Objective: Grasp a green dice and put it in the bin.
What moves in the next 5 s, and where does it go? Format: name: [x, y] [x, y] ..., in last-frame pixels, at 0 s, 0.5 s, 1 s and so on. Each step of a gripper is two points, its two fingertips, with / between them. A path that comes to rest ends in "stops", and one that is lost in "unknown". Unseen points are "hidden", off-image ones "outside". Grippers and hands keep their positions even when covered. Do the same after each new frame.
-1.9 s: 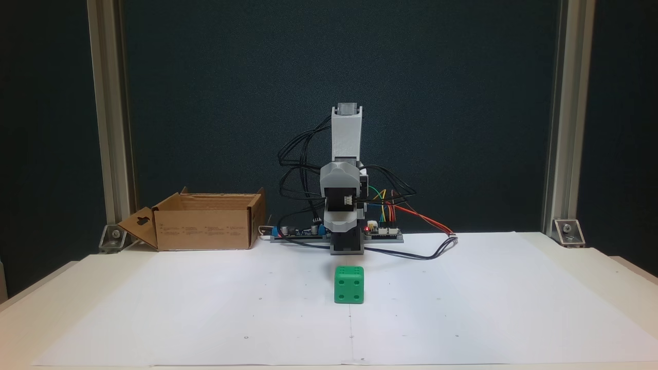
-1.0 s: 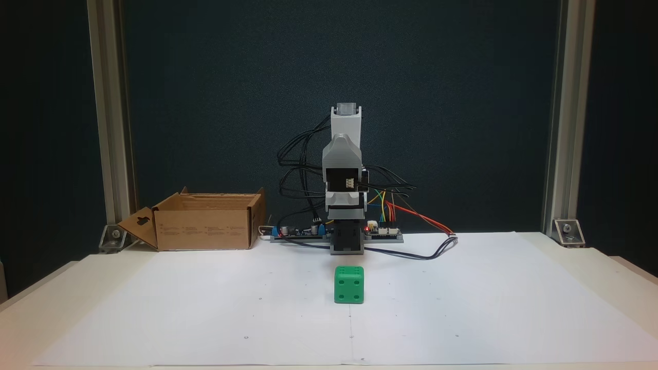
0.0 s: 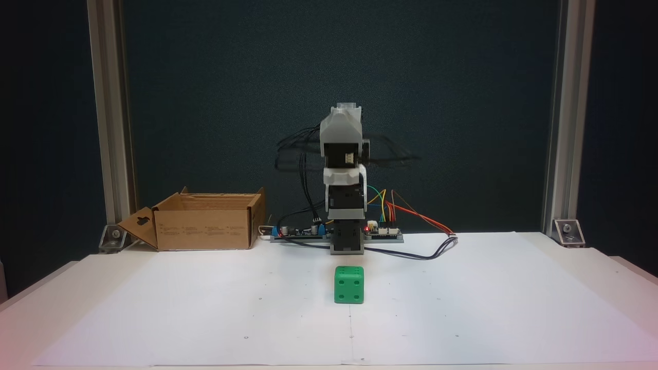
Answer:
gripper: [344, 92]/[346, 141] [356, 126]/[357, 170] [345, 219]/[350, 222] [346, 234]/[351, 233] [351, 240]/[355, 237] [352, 282]/[355, 267] [352, 286]/[356, 272] [348, 295]/[353, 280] [350, 309]/[354, 293] [350, 316]/[354, 298] [351, 322]/[355, 304]

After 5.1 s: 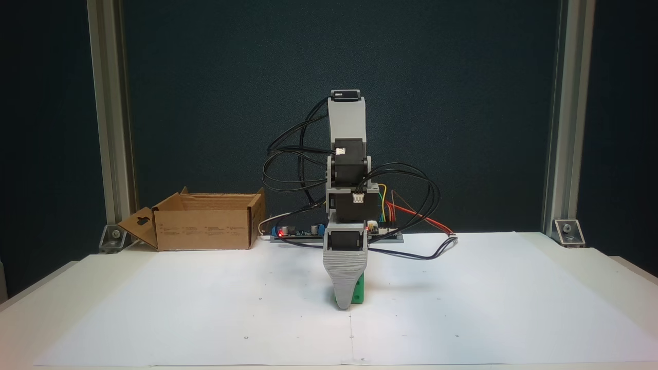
green dice: [349, 285] [349, 285] [347, 286] [338, 224] [328, 162] [240, 161] [232, 186] [217, 197] hidden hidden hidden
gripper: [351, 322]/[354, 304] [348, 322]/[352, 304] [348, 316]/[351, 308] [348, 244]/[351, 240] [317, 178]/[325, 182] [211, 170]/[228, 174] [216, 194]/[231, 194] [191, 204]/[206, 207] [173, 193]/[203, 202] [159, 82]/[187, 116] [324, 132]/[332, 166]

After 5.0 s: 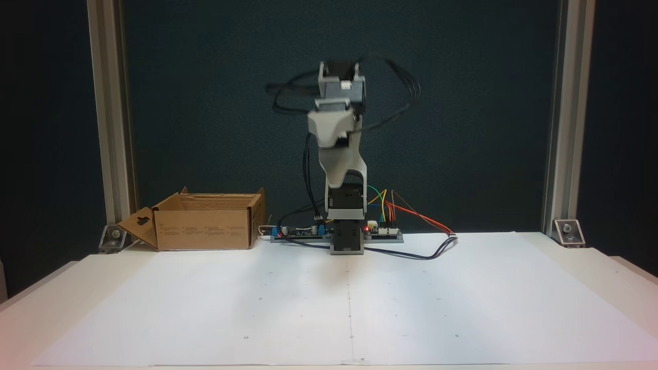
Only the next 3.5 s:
gripper: [324, 132]/[332, 166] [335, 143]/[340, 186] [334, 141]/[339, 190] [335, 165]/[340, 212] [338, 175]/[342, 220] [338, 178]/[342, 222] [336, 180]/[340, 224] [337, 173]/[341, 218]

